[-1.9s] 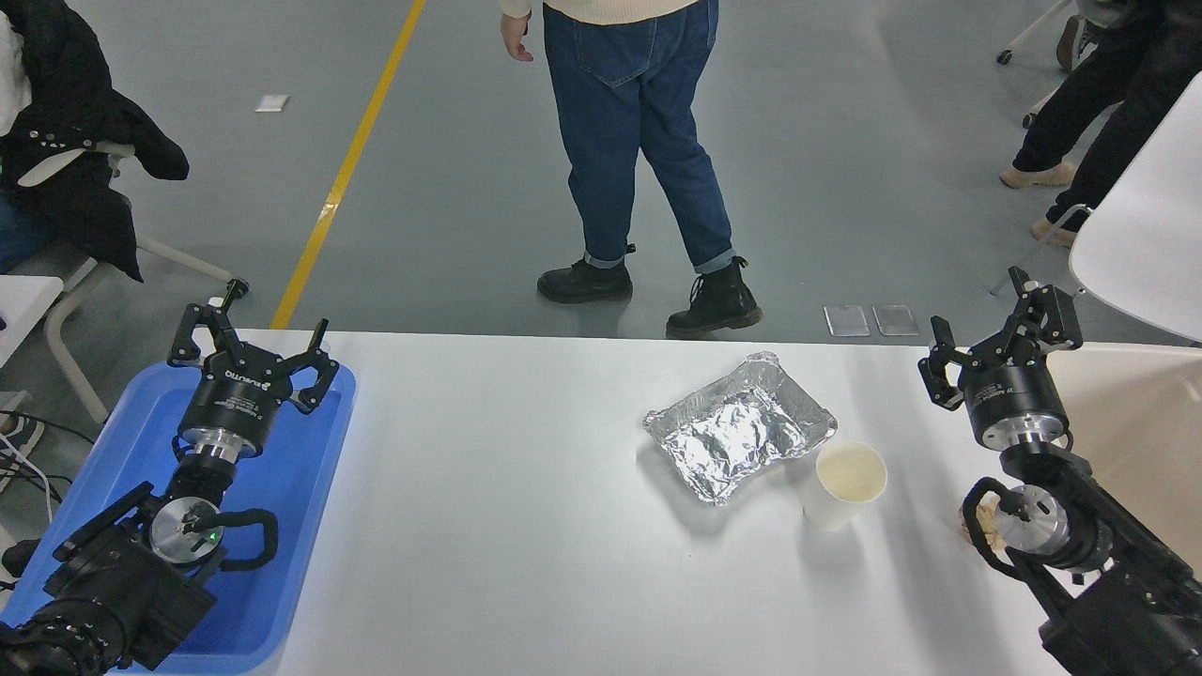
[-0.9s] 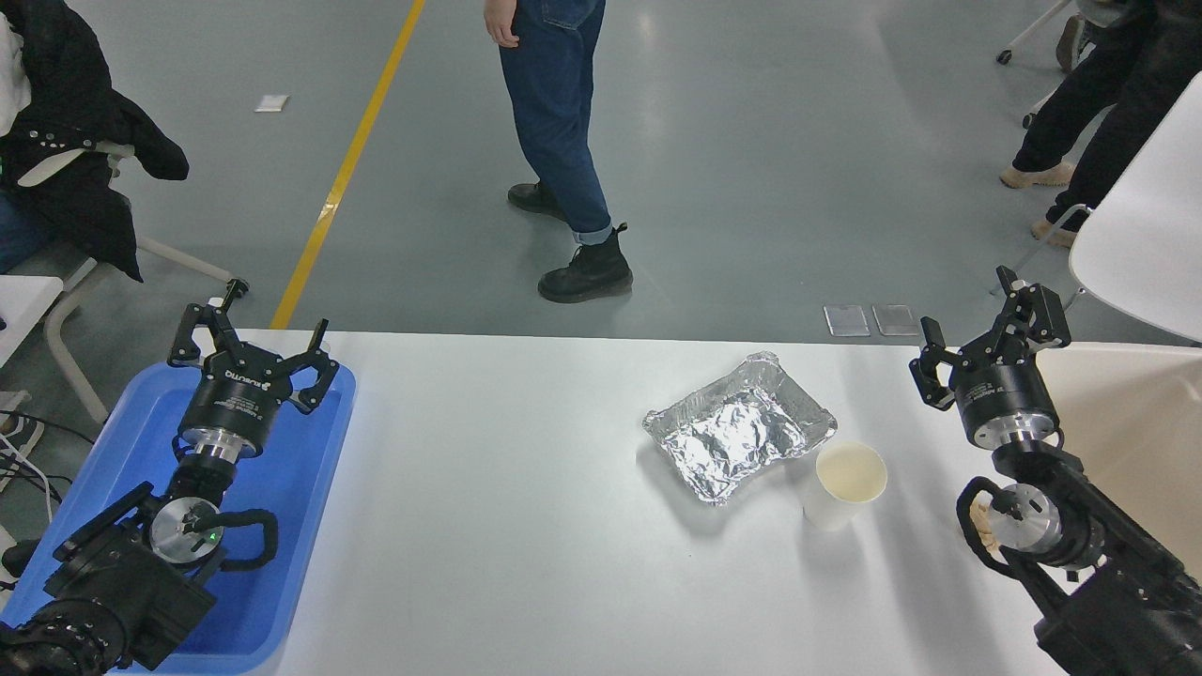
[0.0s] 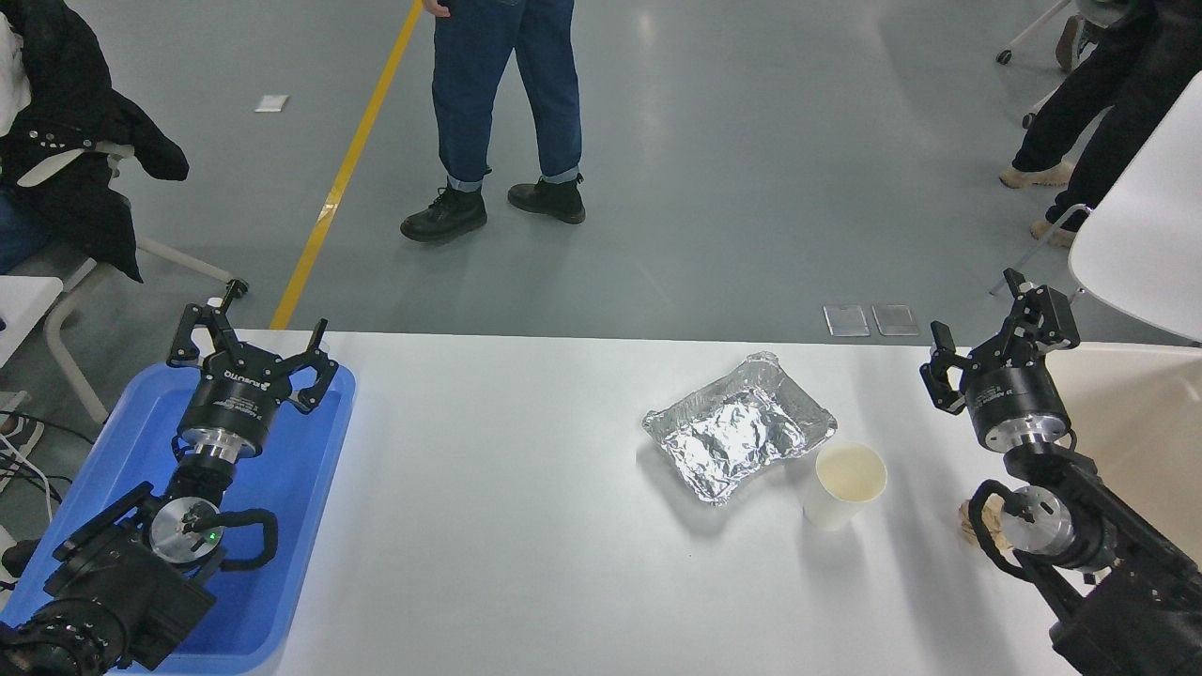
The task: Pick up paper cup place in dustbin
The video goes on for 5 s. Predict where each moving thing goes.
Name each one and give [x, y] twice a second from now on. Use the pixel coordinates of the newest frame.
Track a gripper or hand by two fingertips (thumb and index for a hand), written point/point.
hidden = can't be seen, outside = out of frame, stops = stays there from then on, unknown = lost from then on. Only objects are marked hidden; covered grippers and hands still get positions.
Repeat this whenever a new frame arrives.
human hand on the left: [428, 9]/[447, 17] [369, 21]/[371, 30] outside [220, 9]/[214, 23] [198, 20]/[193, 35] [184, 26]/[180, 43] outside outside outside outside outside
human hand on the right: outside outside [394, 36]/[406, 56] [327, 36]/[339, 53] [278, 24]/[288, 41] [248, 17]/[257, 34] outside outside outside outside outside
robot's right gripper: [1002, 275]/[936, 324] [953, 263]/[929, 327] [944, 273]/[983, 321] [960, 334]/[1043, 356] [889, 298]/[981, 294] [862, 305]/[954, 297] [855, 391]/[937, 396] [874, 463]/[952, 465] [843, 460]/[915, 455] [824, 463]/[893, 457] [873, 476]/[873, 476]

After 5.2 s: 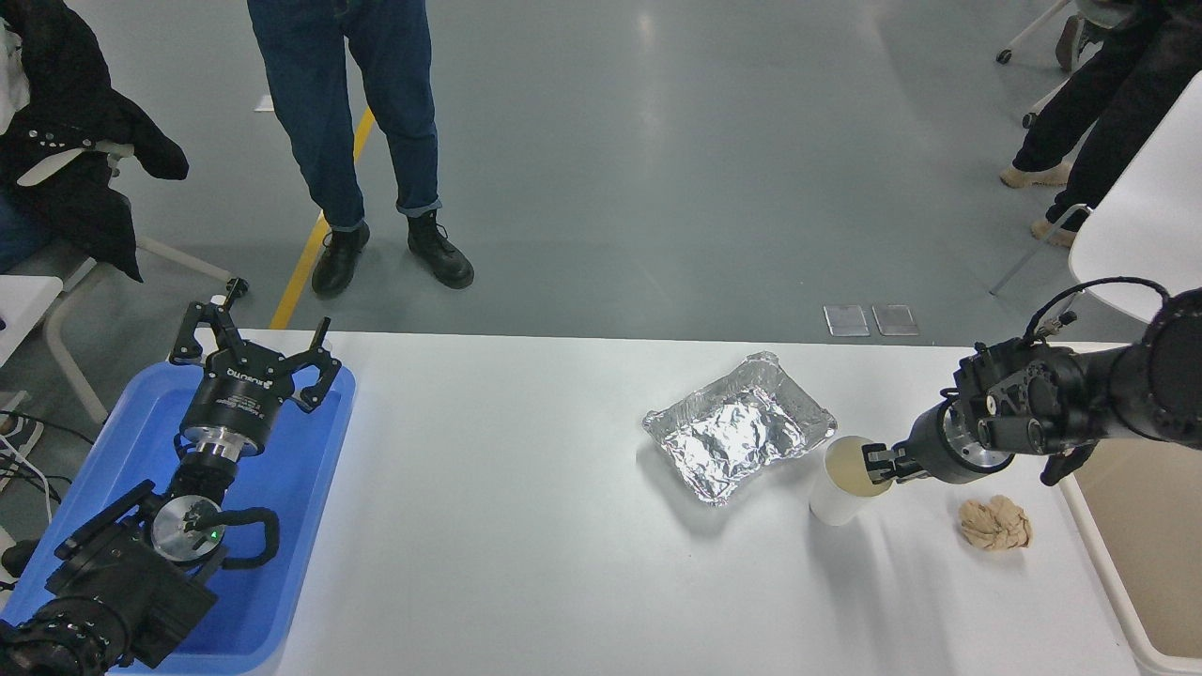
white paper cup: [849, 479] [866, 488] [884, 447] [920, 271] [973, 218] [1134, 310] hidden [1196, 511] [1192, 502] [1191, 493] [1198, 494]
robot's right gripper: [887, 476]/[887, 476] [898, 485]/[898, 485] [920, 460]/[920, 460] [959, 273]/[959, 273] [1018, 206]/[1018, 206] outside outside outside outside outside outside

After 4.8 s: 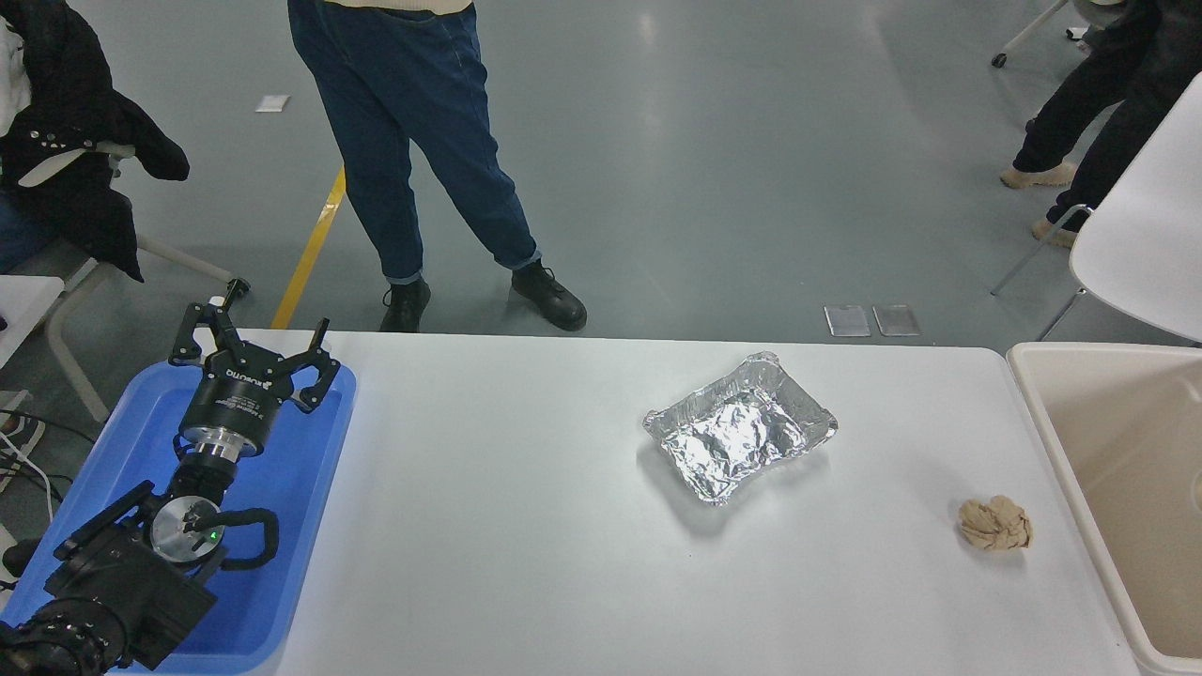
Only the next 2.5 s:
human hand on the right: outside outside outside outside [600, 99]/[604, 119] [571, 161]/[584, 182]
robot's right gripper: outside outside outside [1173, 500]/outside [1099, 475]/[1200, 502] [990, 413]/[1090, 423]

